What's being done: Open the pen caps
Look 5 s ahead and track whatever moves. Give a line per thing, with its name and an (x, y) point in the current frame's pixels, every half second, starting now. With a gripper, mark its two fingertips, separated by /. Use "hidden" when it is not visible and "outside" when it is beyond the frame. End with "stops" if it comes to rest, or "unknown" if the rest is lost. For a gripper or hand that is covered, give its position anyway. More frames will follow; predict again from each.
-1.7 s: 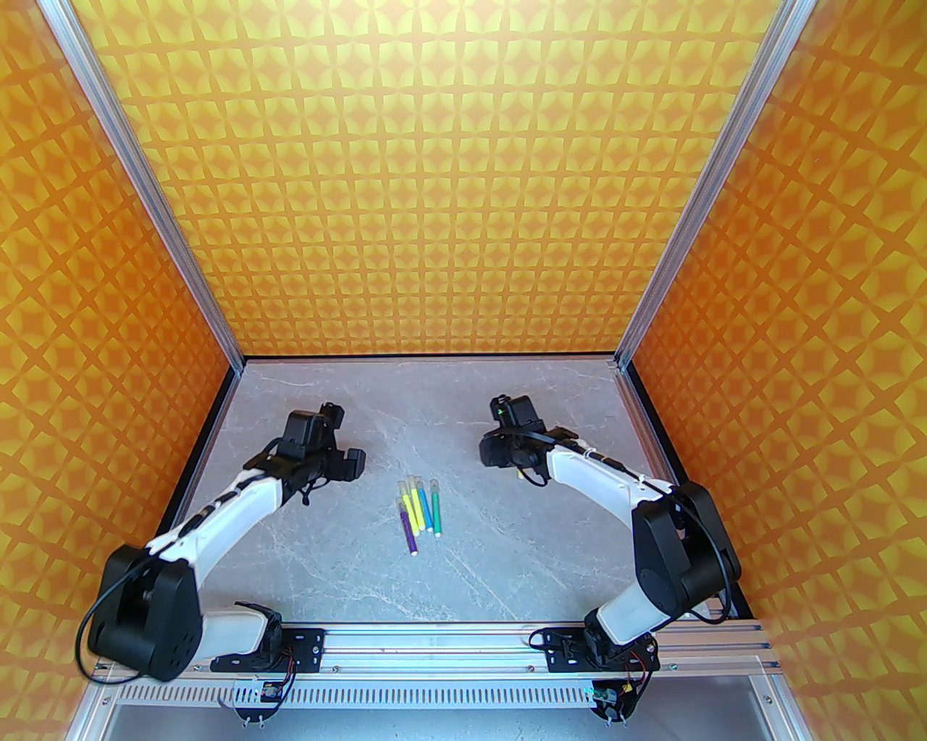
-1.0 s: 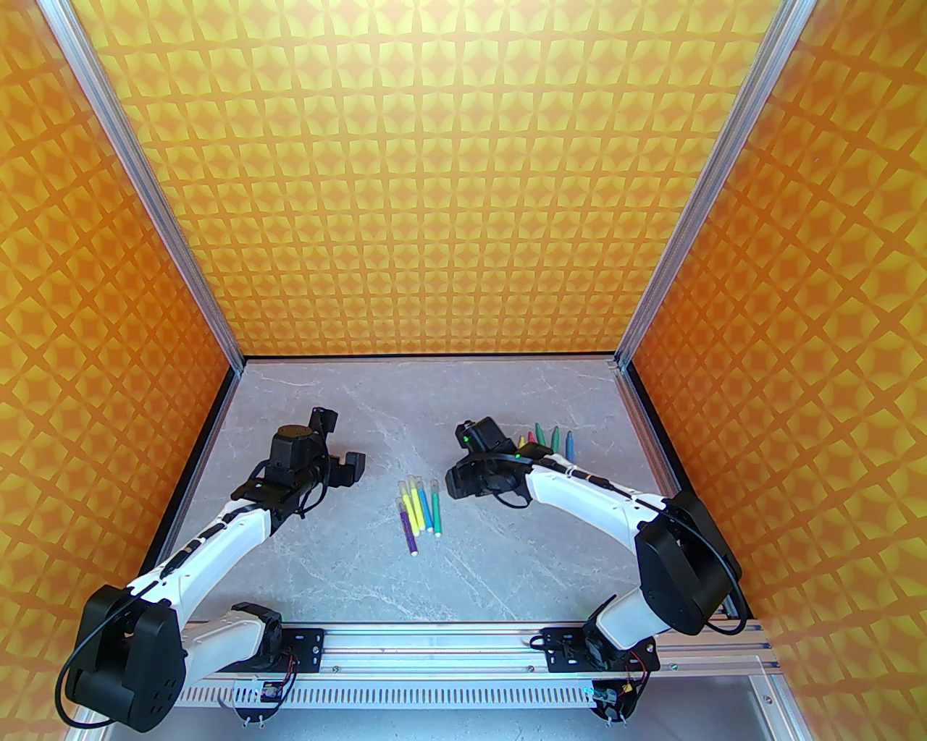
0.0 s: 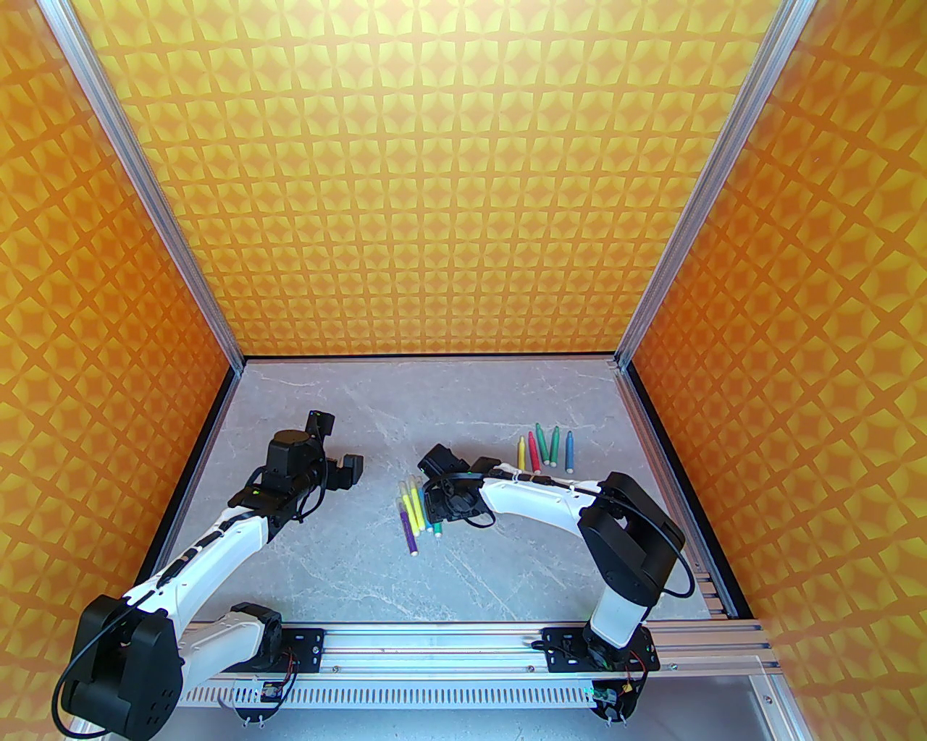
green pen: (436, 508) (438, 508) (440, 508) (443, 507) (446, 505) (444, 496) (440, 480) (424, 472) (410, 470) stops
left gripper: (361, 470)/(352, 456) (361, 470)/(352, 456) (361, 470)/(352, 456) (361, 470)/(352, 456) (361, 470)/(352, 456) (368, 472)/(355, 457) (381, 475)/(361, 459) (395, 465)/(378, 448) (399, 458)/(391, 445) (398, 454)/(396, 444) (400, 452)/(399, 443)
right gripper: (429, 505)/(443, 498) (430, 507)/(445, 500) (431, 509)/(447, 502) (436, 507)/(449, 502) (442, 505)/(450, 502) (440, 497)/(448, 494) (436, 485)/(445, 479) (421, 480)/(430, 472) (407, 478)/(416, 469) (401, 482)/(409, 473) (396, 480)/(408, 468)

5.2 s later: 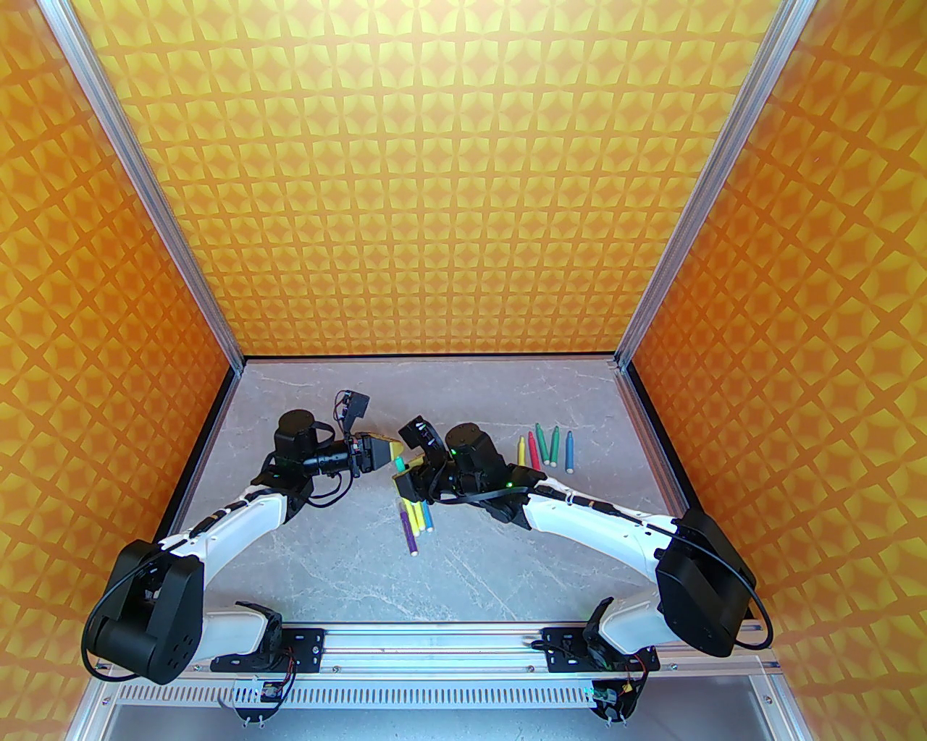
green pen: (404, 472) (405, 472) (413, 481) (429, 499) (449, 496) (471, 479) (492, 461) (504, 456) (507, 457) stops
left gripper: (401, 450)/(401, 443) (400, 450)/(400, 443) (402, 450)/(402, 444) (398, 441)/(397, 436) (386, 439)/(385, 434) (374, 447)/(372, 443) (361, 455)/(360, 451) (358, 461)/(356, 456) (360, 464)/(358, 458) stops
right gripper: (394, 479)/(408, 466) (394, 478)/(408, 466) (404, 488)/(417, 477) (421, 506)/(433, 496) (443, 502)/(453, 494) (466, 484)/(475, 477) (488, 465)/(497, 461) (499, 458)/(508, 456) stops

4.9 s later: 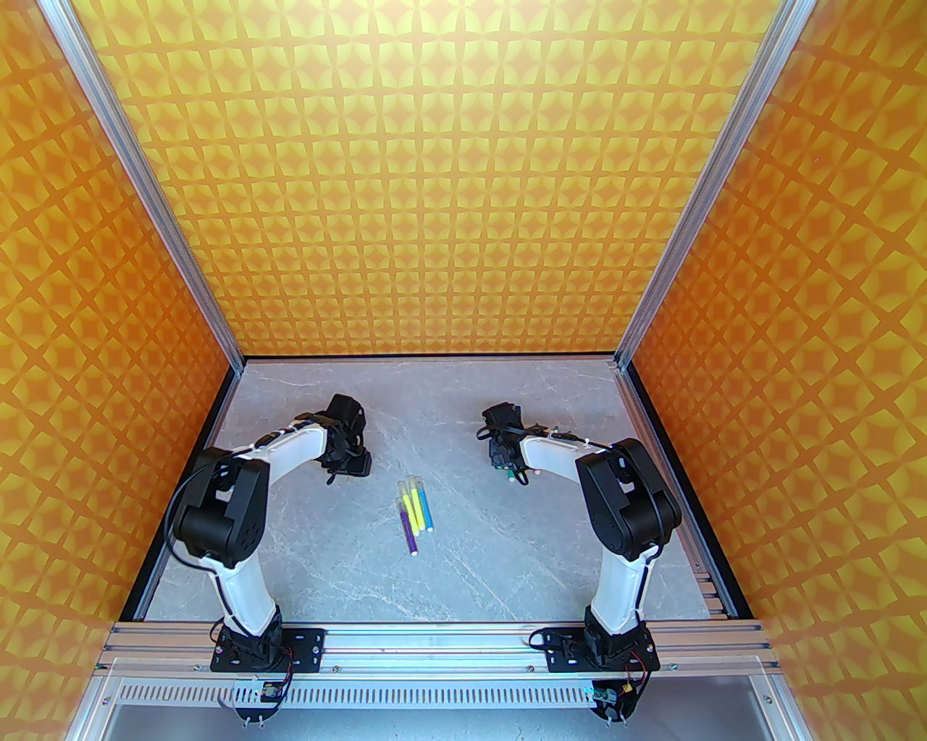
right gripper: (500, 457)/(516, 454) (484, 468)/(500, 464) (469, 479)/(484, 473) (453, 489)/(468, 482) (429, 496)/(442, 489) (418, 500)/(431, 493) (418, 501)/(431, 494) (418, 502)/(430, 495) (420, 499)/(431, 494) (422, 497)/(431, 492) (428, 491)/(436, 486)

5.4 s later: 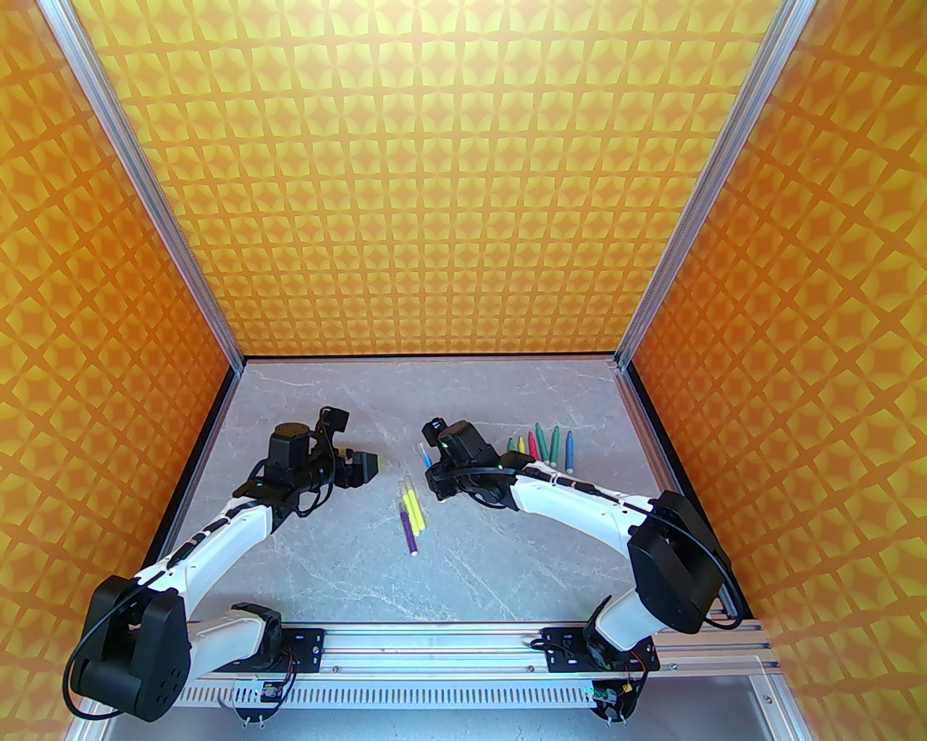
blue pen: (432, 472) (416, 469) (408, 475) (406, 476) (406, 474) (412, 481) (421, 494) (435, 504) (459, 480) (469, 460) (483, 455)
left gripper: (380, 466)/(361, 452) (397, 459)/(384, 446) (404, 455)/(398, 443) (404, 452)/(402, 444) (405, 450)/(404, 443) (403, 443)/(401, 437) (399, 434)/(397, 429) (389, 427)/(387, 422) (369, 439)/(367, 435) (355, 447)/(353, 443) (360, 453)/(359, 449)
right gripper: (429, 479)/(437, 472) (413, 476)/(422, 467) (406, 481)/(414, 472) (403, 482)/(412, 473) (399, 480)/(410, 470) (403, 488)/(416, 477) (414, 502)/(426, 493) (430, 513)/(441, 505) (453, 490)/(463, 485) (465, 469)/(474, 465) (479, 461)/(488, 458)

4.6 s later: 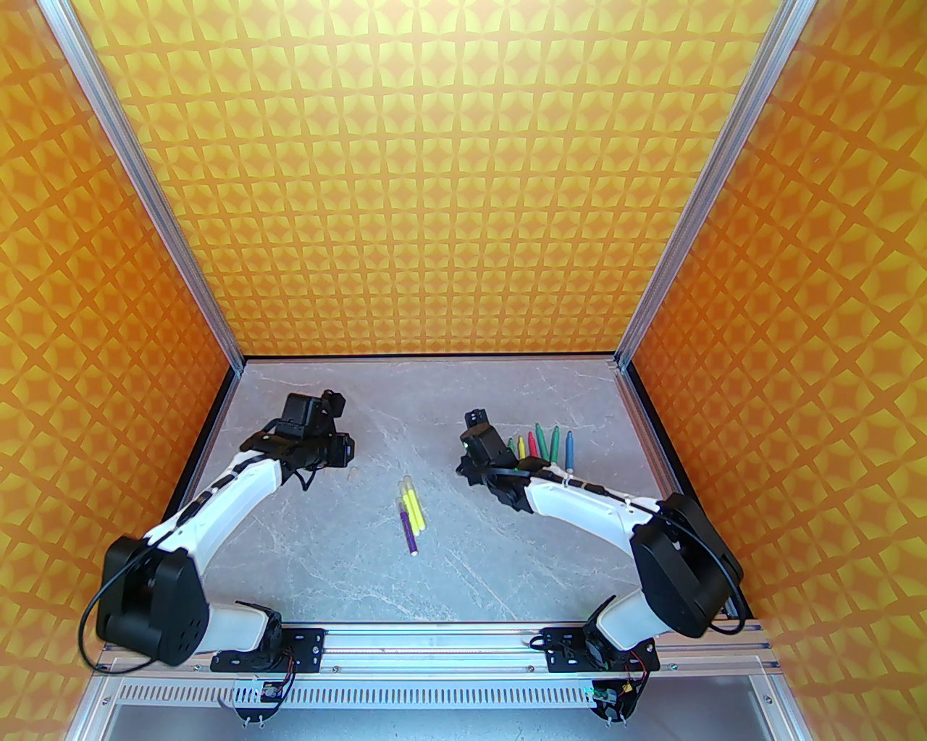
blue pen: (471, 456) (487, 454) (488, 456) (490, 457) (492, 459) stops
left gripper: (352, 449)/(350, 444) (362, 454)/(361, 450) (366, 460)/(364, 455) (369, 465)/(368, 460) (371, 463)/(367, 455) (372, 461)/(366, 451) (374, 459)/(365, 446) (367, 463)/(358, 449) (360, 467)/(352, 453) stops
right gripper: (466, 465)/(475, 462) (482, 460)/(491, 457) (484, 460)/(492, 457) (485, 460)/(494, 457) (485, 460)/(496, 457) (485, 459)/(499, 456) (485, 459)/(501, 456) (456, 472)/(472, 467) (427, 485)/(442, 479) (412, 495)/(426, 488) (408, 500)/(422, 493)

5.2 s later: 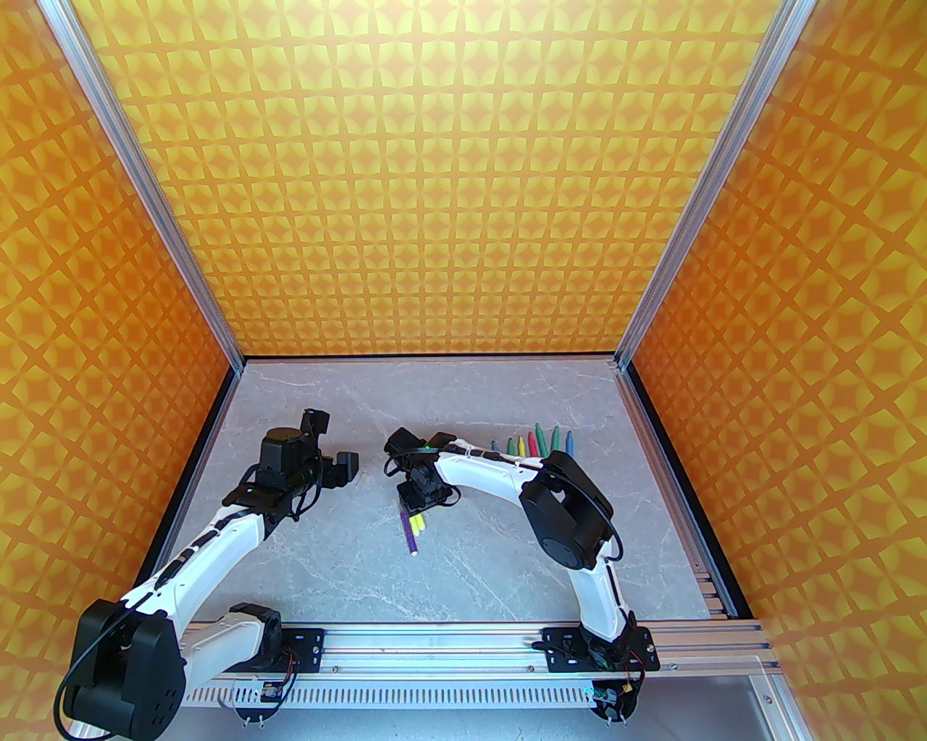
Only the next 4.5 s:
yellow pen: (417, 504) (417, 504) (420, 502) (422, 501) (423, 499) (423, 480) (414, 471) stops
left gripper: (356, 467)/(348, 453) (356, 469)/(348, 454) (356, 469)/(348, 454) (356, 469)/(348, 454) (356, 469)/(348, 454) (366, 469)/(355, 454) (390, 462)/(377, 447) (402, 456)/(392, 443) (404, 453)/(399, 443) (405, 452)/(403, 444)
right gripper: (408, 501)/(422, 494) (410, 501)/(422, 495) (413, 499)/(423, 495) (416, 498)/(424, 494) (417, 496)/(426, 492) (418, 482)/(427, 477) (410, 477)/(419, 469) stops

